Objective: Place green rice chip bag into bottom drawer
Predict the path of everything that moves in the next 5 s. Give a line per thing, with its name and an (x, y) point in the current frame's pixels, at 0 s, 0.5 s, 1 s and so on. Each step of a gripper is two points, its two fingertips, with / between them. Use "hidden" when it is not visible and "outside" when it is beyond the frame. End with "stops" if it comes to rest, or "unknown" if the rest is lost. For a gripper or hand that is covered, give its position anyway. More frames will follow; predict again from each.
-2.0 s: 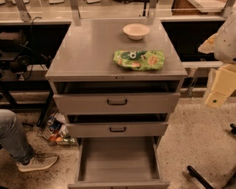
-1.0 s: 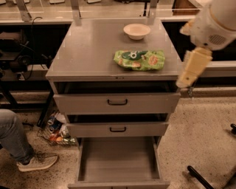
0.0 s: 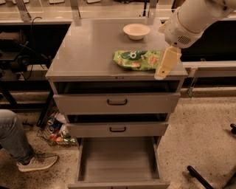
green rice chip bag: (139, 60) (139, 60) (139, 60) (139, 60) (139, 60) (138, 59) (142, 58) (152, 59) (163, 61) (159, 79) (156, 97)
robot gripper: (158, 78)/(159, 30) (144, 73)/(146, 30) (136, 71)/(138, 33) (131, 70)/(134, 37) (129, 71)/(133, 41) (129, 68)/(131, 50) (132, 62)/(133, 54) (142, 62)/(143, 54) (152, 62)/(153, 54) (148, 80)/(149, 72) (145, 98)/(146, 90)

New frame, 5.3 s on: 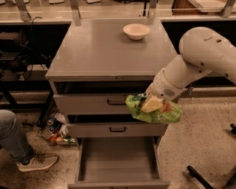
green rice chip bag: (153, 109) (149, 122) (140, 145) (132, 158) (132, 159) (132, 160) (130, 162) (128, 164) (125, 164) (123, 164) (121, 164)
robot gripper: (143, 110)/(144, 103) (139, 122)/(140, 115) (131, 144)/(132, 138) (124, 157)/(125, 151) (124, 158)/(125, 152) (124, 159)/(125, 153) (123, 160)/(124, 155) (121, 162)/(122, 157) (119, 162)/(120, 157) (116, 162)/(118, 157) (115, 163)/(117, 157)

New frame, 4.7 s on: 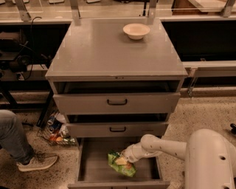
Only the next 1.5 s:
green rice chip bag: (122, 164) (121, 164) (120, 164) (113, 165)
robot gripper: (115, 162)/(117, 158) (115, 163)/(117, 157) (115, 164)/(117, 157) (117, 169)/(123, 152)

